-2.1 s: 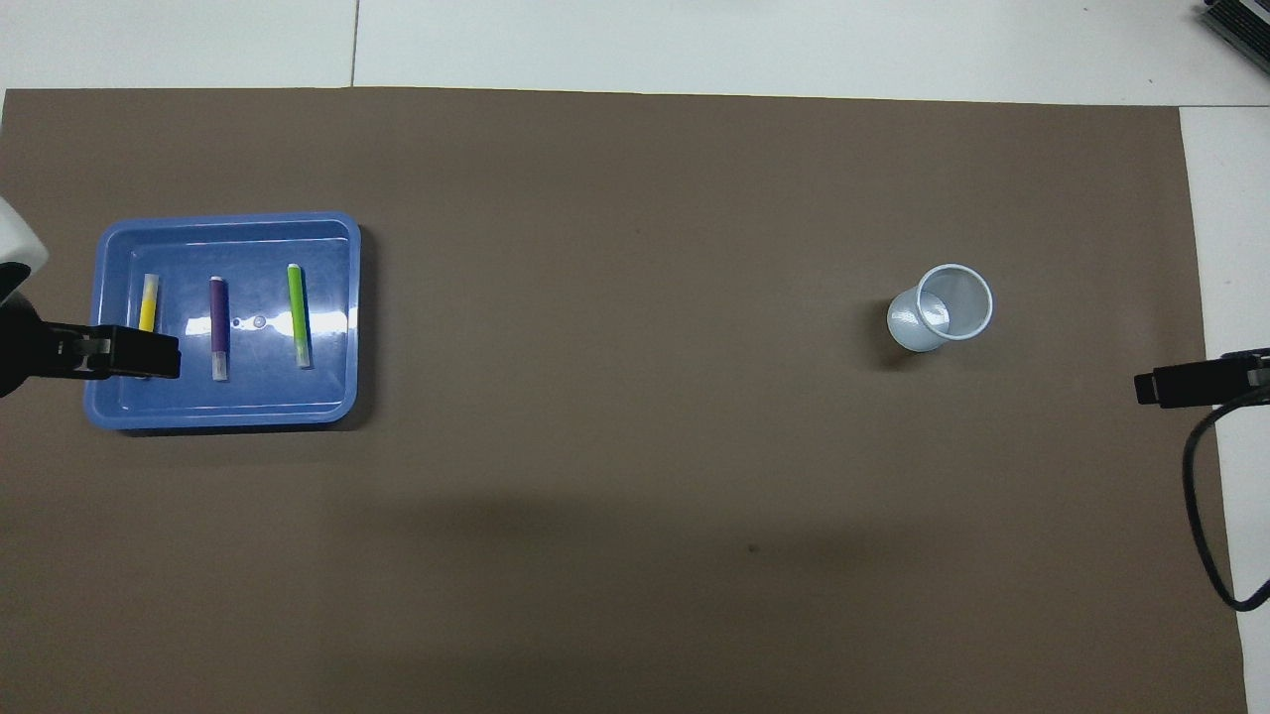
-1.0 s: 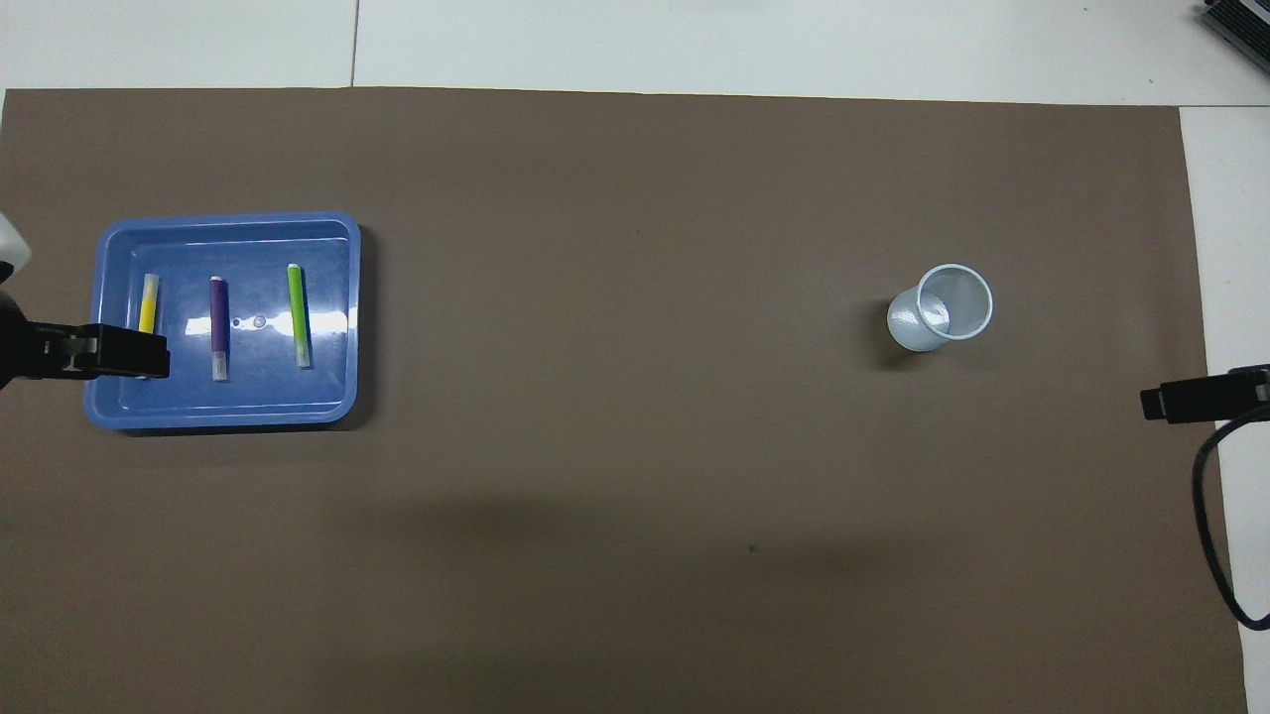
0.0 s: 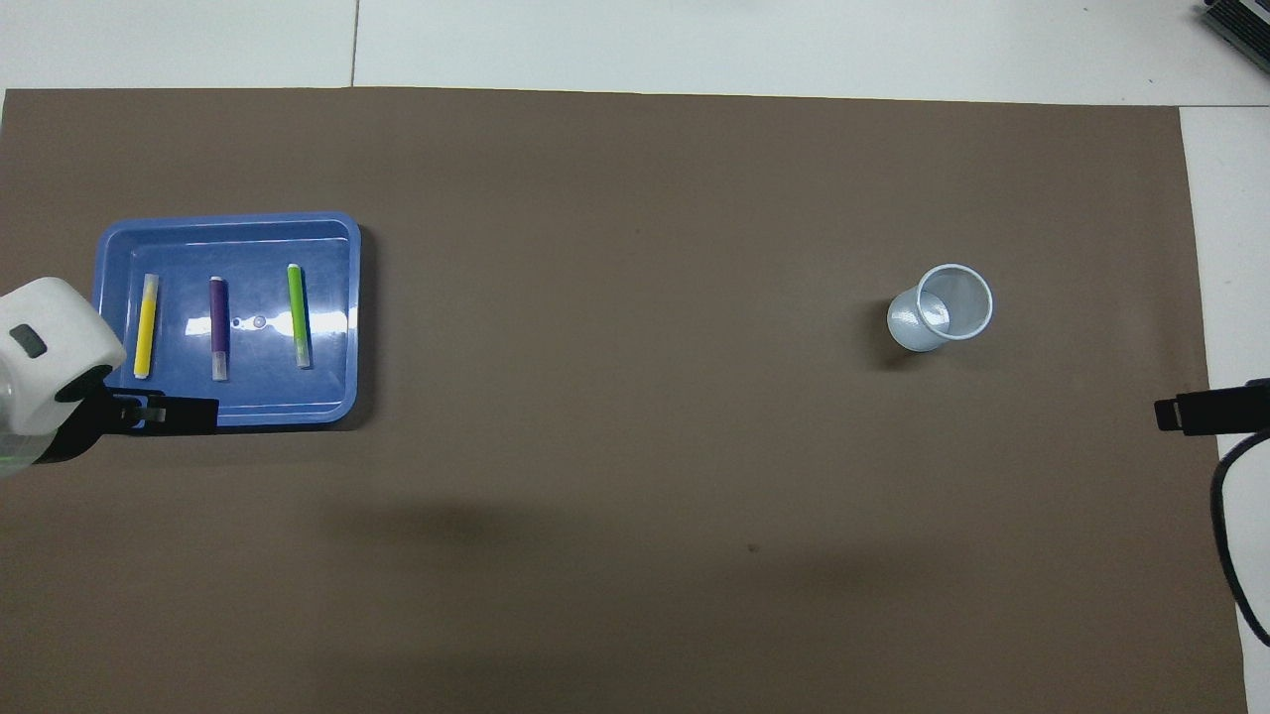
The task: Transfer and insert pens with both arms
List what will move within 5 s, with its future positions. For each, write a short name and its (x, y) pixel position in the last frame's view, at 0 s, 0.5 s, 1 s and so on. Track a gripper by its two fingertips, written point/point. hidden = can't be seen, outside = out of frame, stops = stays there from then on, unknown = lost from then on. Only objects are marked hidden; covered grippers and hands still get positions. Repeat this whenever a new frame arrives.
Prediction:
green pen: (300, 315) (300, 315) (300, 315) (300, 315) (300, 315) (299, 315) (298, 315) (291, 308) (276, 291) (262, 274) (323, 260)
robot's left gripper: (222, 408)/(122, 402) (261, 405)/(173, 400) (304, 383)/(227, 382) (317, 358)/(262, 361) (309, 353)/(269, 359) (312, 347)/(275, 352) (307, 342)/(290, 345) (305, 343)/(292, 344) (282, 338)/(269, 339) (265, 303)/(251, 303) (313, 298)/(300, 295)
robot's right gripper: outside/(1167, 417) (1262, 401)/(1153, 413) (1175, 398)/(1081, 400) (1029, 422)/(954, 391) (949, 442)/(885, 388) (891, 433)/(835, 367) (878, 408)/(830, 338) (879, 413)/(830, 342) (867, 409)/(818, 339) (831, 398)/(786, 324) (811, 401)/(761, 333)

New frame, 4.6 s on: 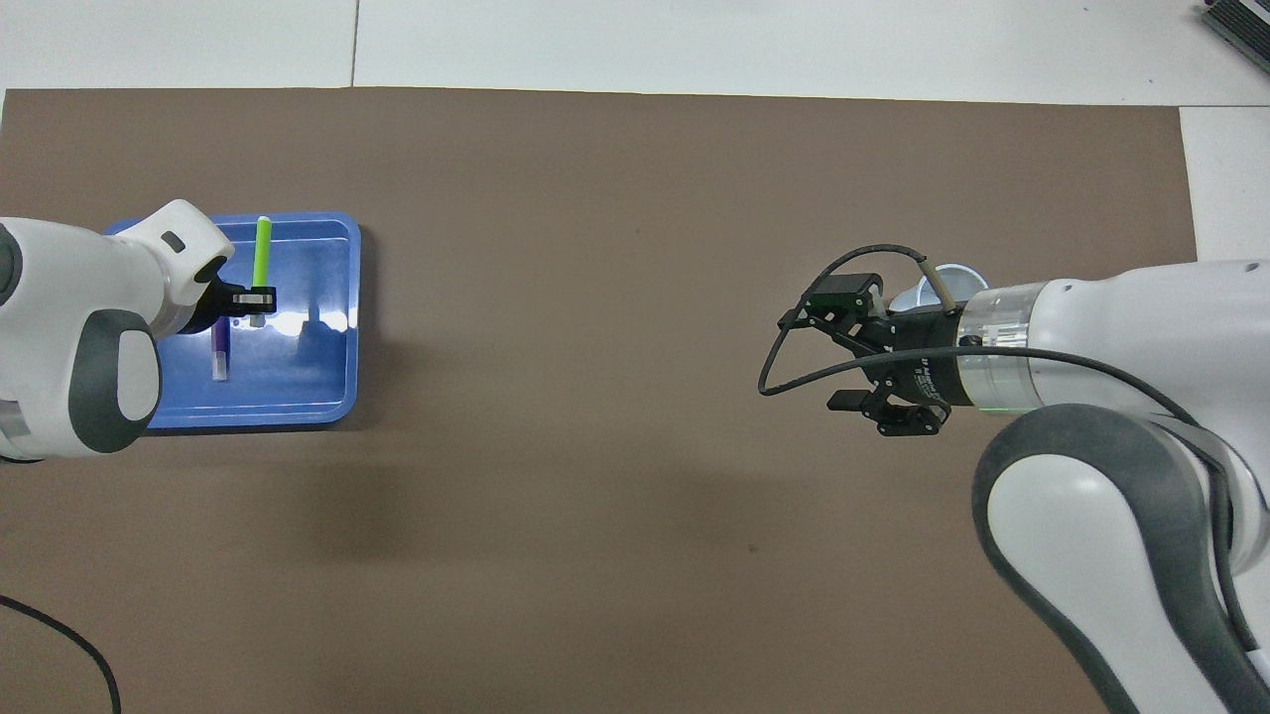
green pen: (260, 272) (333, 258) (404, 260) (469, 277) (531, 296) (563, 311) (582, 321) stops
robot's left gripper: (267, 303)/(254, 303) (320, 294)/(307, 291) (390, 289)/(379, 283) (457, 308)/(447, 300) (515, 328)/(506, 318) (535, 336)/(526, 326) (565, 355)/(555, 346) stops
robot's right gripper: (826, 398)/(781, 324) (811, 401)/(760, 333) (791, 381)/(739, 320) (732, 341)/(681, 286) (656, 334)/(601, 287) (632, 320)/(587, 283) (623, 306)/(582, 272) (616, 305)/(580, 275) (607, 312)/(570, 284) (615, 305)/(584, 280) (617, 301)/(591, 279)

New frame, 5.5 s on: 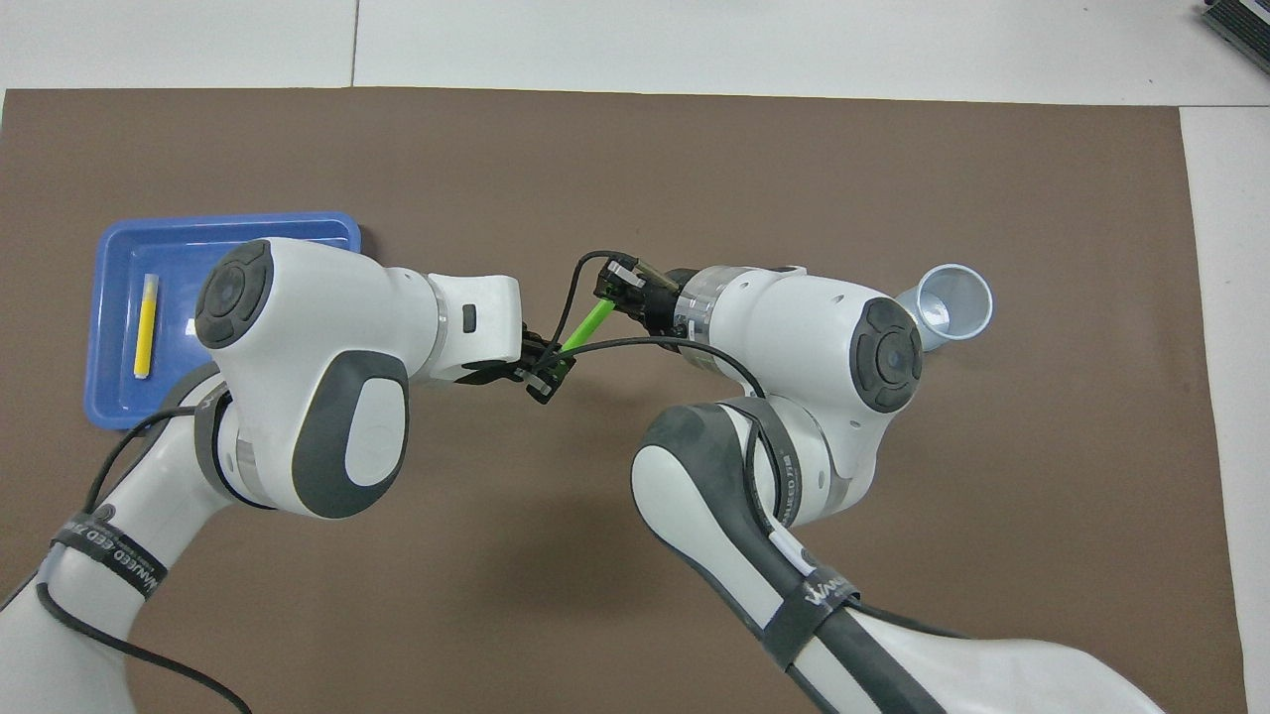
green pen: (587, 327) (589, 325) (593, 322) (641, 310) (802, 286) (916, 285) (971, 276) (1009, 263) (1000, 259) (983, 262) (966, 264)
robot's left gripper: (568, 361)/(559, 351) (567, 360)/(558, 350) (581, 374)/(542, 340) (559, 366)/(505, 322) (485, 326)/(429, 290) (443, 301)/(381, 285) (395, 286)/(327, 283) (318, 284)/(236, 299) (233, 285)/(150, 299) (206, 300)/(131, 309) (211, 307)/(144, 314)
robot's right gripper: (614, 299)/(598, 285) (612, 297)/(602, 288) (622, 286)/(611, 276) (673, 267)/(662, 258) (814, 239)/(801, 233) (972, 241)/(958, 238) (1065, 243)/(1050, 241) (1031, 226)/(1017, 223) (1021, 221)/(1008, 218) (1003, 225)/(990, 221) (983, 226)/(971, 222)

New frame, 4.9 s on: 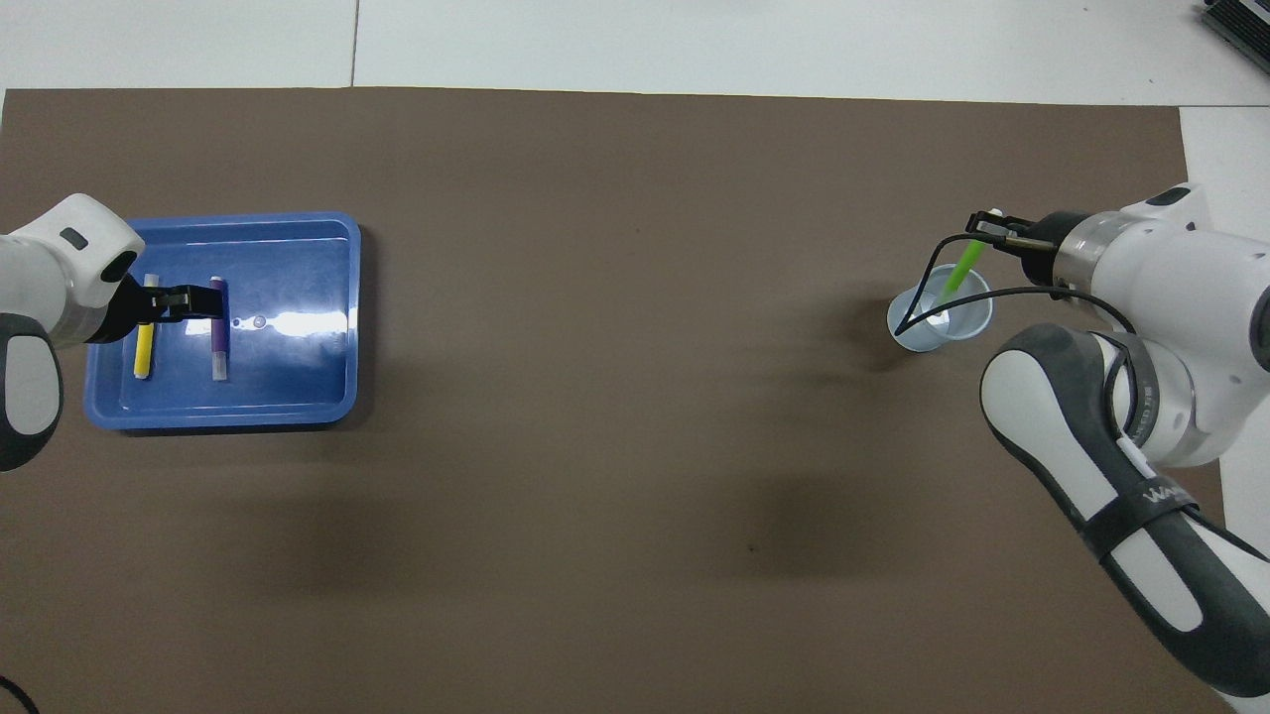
green pen: (966, 264) (966, 264) (966, 273) (948, 294) (937, 305) stops
purple pen: (220, 327) (220, 327) (220, 327) (220, 327) (220, 327) (220, 327) (220, 327) (220, 327) (230, 312) (245, 287) (261, 263)
robot's left gripper: (214, 307)/(145, 314) (219, 313)/(156, 320) (218, 327)/(158, 333) (228, 340)/(172, 346) (228, 348)/(183, 352) (233, 348)/(197, 352) (232, 351)/(203, 355) (224, 353)/(211, 355) (209, 342)/(197, 342) (199, 320)/(186, 320) (236, 294)/(224, 291)
robot's right gripper: (983, 227)/(970, 223) (985, 228)/(972, 224) (984, 237)/(971, 234) (994, 240)/(963, 231) (1025, 236)/(956, 217) (1051, 241)/(972, 224) (1034, 297)/(947, 289) (1044, 351)/(950, 347) (1054, 371)/(958, 368) (1062, 370)/(966, 366) (1042, 359)/(950, 353)

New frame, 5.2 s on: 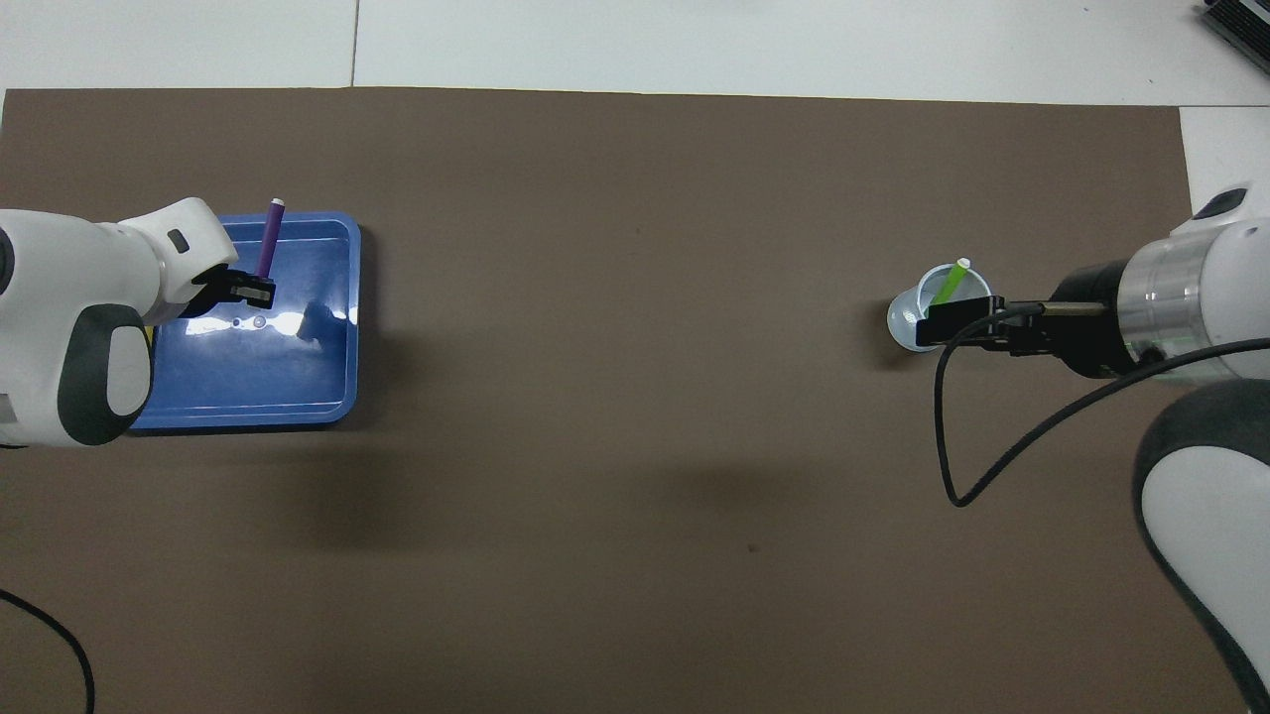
purple pen: (266, 254) (366, 252) (441, 261) (515, 267) (590, 281) (626, 294) (625, 292) (625, 291) (626, 288) (629, 282) (713, 255)
robot's left gripper: (259, 286)/(247, 282) (354, 282)/(342, 278) (421, 288)/(411, 280) (512, 298)/(502, 289) (569, 305)/(560, 296) (614, 318)/(604, 309) (613, 317)/(603, 308) (613, 316)/(603, 307) (612, 315)/(602, 306) (628, 331)/(577, 287) (561, 297)/(502, 258)
robot's right gripper: (1014, 346)/(926, 337) (890, 304)/(814, 291) (772, 278)/(704, 257) (705, 264)/(642, 235) (665, 268)/(620, 244) (647, 271)/(604, 248) (649, 265)/(619, 249) (645, 260)/(629, 251) (644, 258)/(632, 252) (646, 253)/(634, 247) (712, 219)/(701, 213)

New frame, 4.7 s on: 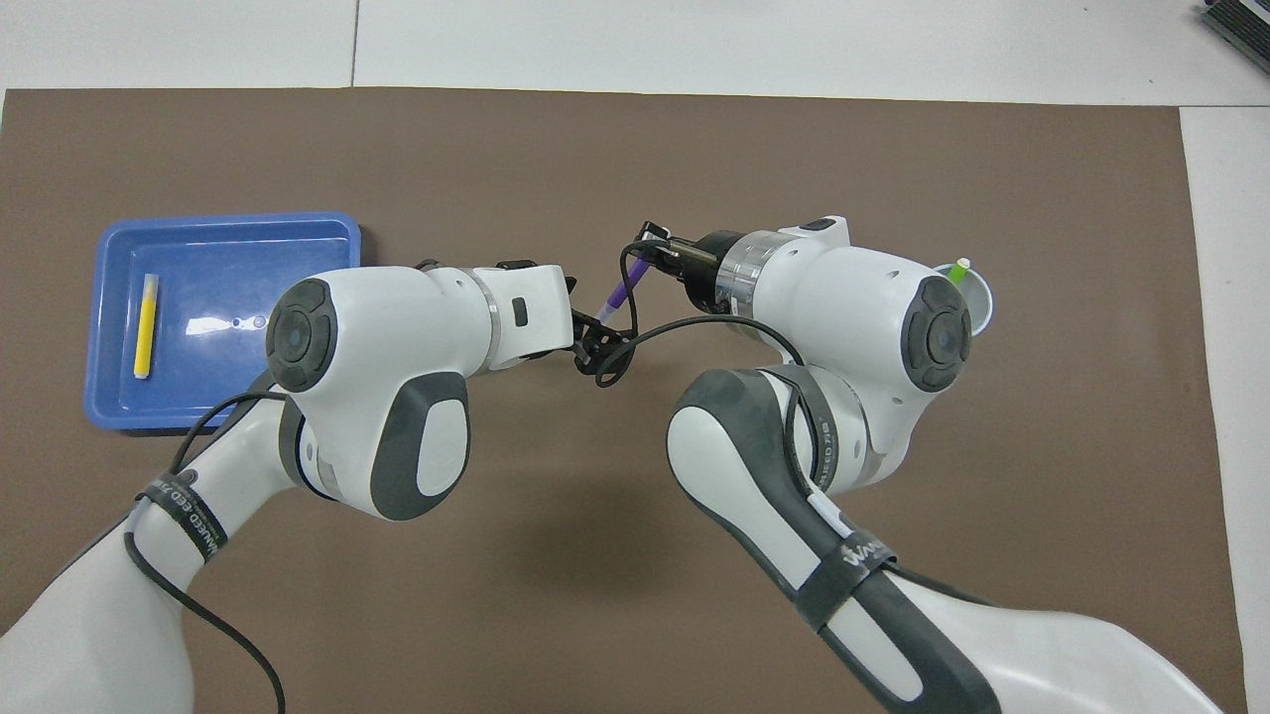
purple pen: (631, 280) (768, 238) (911, 262) (986, 277) (997, 278) (983, 271) (965, 274) (945, 288) (942, 300) stops
robot's left gripper: (619, 326)/(562, 280) (509, 284)/(449, 251) (437, 274)/(376, 255) (325, 231)/(252, 230) (262, 224)/(188, 238) (213, 212)/(141, 226) (162, 220)/(90, 229) (163, 239)/(95, 240) (167, 261)/(104, 261) (173, 282)/(116, 282) (177, 292)/(125, 292)
robot's right gripper: (663, 244)/(651, 237) (775, 204)/(763, 199) (934, 215)/(921, 213) (1006, 259)/(992, 258) (1005, 241)/(990, 241) (993, 238)/(978, 237) (984, 236)/(969, 235) (1001, 232)/(950, 227) (996, 221)/(921, 210) (955, 241)/(874, 229) (971, 296)/(883, 289)

